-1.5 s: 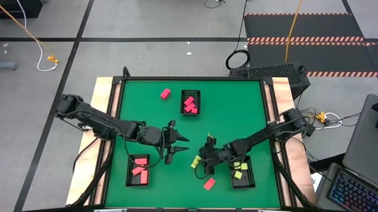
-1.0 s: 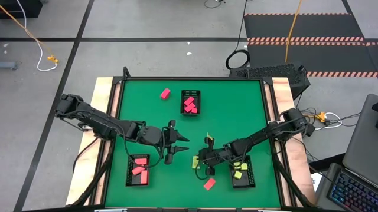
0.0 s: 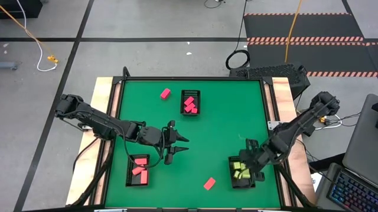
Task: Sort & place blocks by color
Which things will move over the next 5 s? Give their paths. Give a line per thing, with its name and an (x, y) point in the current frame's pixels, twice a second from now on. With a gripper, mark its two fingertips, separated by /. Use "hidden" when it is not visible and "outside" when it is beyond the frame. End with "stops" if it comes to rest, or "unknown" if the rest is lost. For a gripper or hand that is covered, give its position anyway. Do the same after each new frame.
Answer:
salmon triangular block: (209, 184) (209, 184) (209, 184) (209, 184) (209, 184) (209, 184) (209, 184) (207, 182) (200, 174) (194, 160) (188, 146)
robot's left gripper: (189, 141)/(189, 149) (190, 142)/(190, 149) (190, 142)/(190, 149) (191, 138)/(191, 145) (191, 138)/(192, 145) (190, 140)/(191, 146) (190, 143)/(190, 150) (190, 145)/(190, 152) (189, 149)/(189, 157) (187, 145)/(187, 153) (185, 144)/(185, 152)
robot's right gripper: (246, 165)/(246, 164) (247, 171)/(246, 169) (244, 173)/(243, 165) (221, 177)/(217, 168) (214, 190)/(209, 181) (212, 189)/(206, 178) (212, 188)/(206, 178) (209, 187)/(206, 182) (198, 175)/(196, 170) (190, 151)/(189, 145) (188, 145)/(188, 140)

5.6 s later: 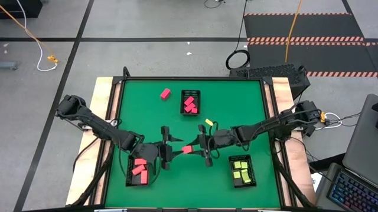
salmon triangular block: (187, 150) (184, 141) (184, 145) (184, 145) (178, 150) (160, 161) (139, 169) (138, 171) (137, 177) stops
robot's left gripper: (184, 141)/(184, 151) (182, 139)/(181, 149) (190, 140)/(189, 148) (190, 141)/(190, 146) (183, 144)/(183, 148) (165, 156)/(166, 161) (136, 171)/(138, 175) (134, 174)/(138, 180) (148, 149)/(153, 157) (159, 105)/(167, 110) (163, 93)/(170, 97)
robot's right gripper: (188, 151)/(187, 146) (185, 144)/(184, 140) (184, 145)/(183, 141) (185, 147)/(184, 143) (186, 151)/(184, 139) (190, 155)/(188, 144) (192, 157)/(189, 145) (194, 159)/(191, 147) (194, 158)/(191, 145) (192, 149)/(190, 137) (194, 144)/(192, 133)

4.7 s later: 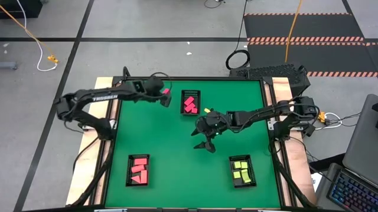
pink rectangular block: (165, 94) (165, 94) (166, 94) (167, 94) (174, 96) (184, 99) (188, 106) (190, 108) stops
robot's left gripper: (160, 95)/(168, 99) (161, 92)/(168, 96) (162, 90)/(169, 95) (164, 94)/(169, 98) (170, 91)/(173, 94) (181, 99)/(184, 101) (184, 96)/(192, 102) (188, 101)/(190, 107) (181, 125)/(181, 129) (160, 125)/(160, 125) (155, 129)/(155, 129)
robot's right gripper: (193, 147)/(191, 136) (194, 144)/(192, 133) (194, 144)/(192, 133) (194, 144)/(192, 133) (196, 145)/(195, 134) (203, 145)/(201, 133) (213, 143)/(210, 131) (220, 132)/(220, 120) (225, 130)/(226, 120) (229, 123)/(229, 122) (230, 128)/(230, 128)

